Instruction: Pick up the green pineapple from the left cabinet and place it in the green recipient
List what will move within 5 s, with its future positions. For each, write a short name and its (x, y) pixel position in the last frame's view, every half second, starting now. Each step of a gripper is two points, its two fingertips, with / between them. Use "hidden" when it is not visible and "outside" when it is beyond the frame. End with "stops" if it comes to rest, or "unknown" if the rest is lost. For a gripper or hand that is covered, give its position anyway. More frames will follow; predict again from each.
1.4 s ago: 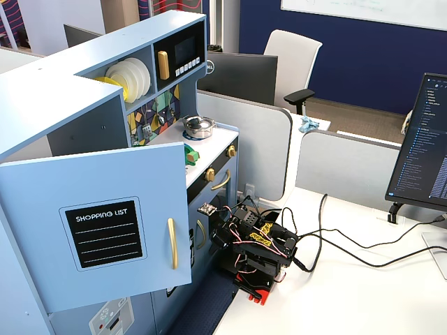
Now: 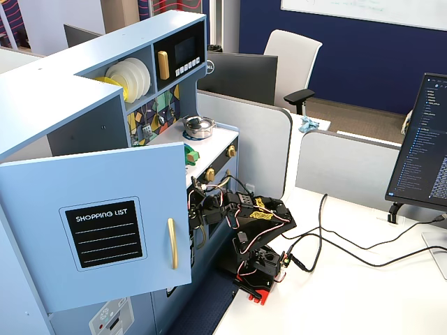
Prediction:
black robot gripper: (170, 230)/(172, 223) (155, 231)/(158, 220) (140, 233)/(144, 219) (128, 229)/(132, 215) (120, 226)/(124, 214) (115, 225)/(118, 216) (117, 223)/(120, 215) (132, 217)/(134, 210) (146, 212)/(149, 205) (148, 179)/(153, 173) (145, 150)/(152, 145)

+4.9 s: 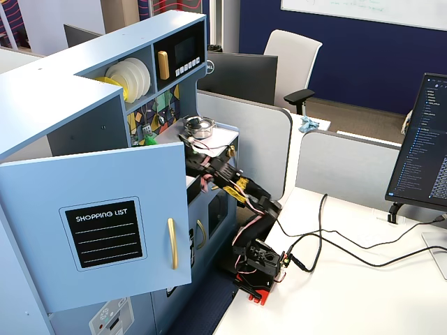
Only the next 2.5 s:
green toy pineapple: (152, 147) (138, 140) hidden hidden hidden hidden
black robot gripper: (149, 153)/(156, 148) (135, 146)/(142, 140) (138, 149)/(146, 140) (171, 204)/(177, 199) (200, 250)/(204, 247) (209, 255)/(212, 252)

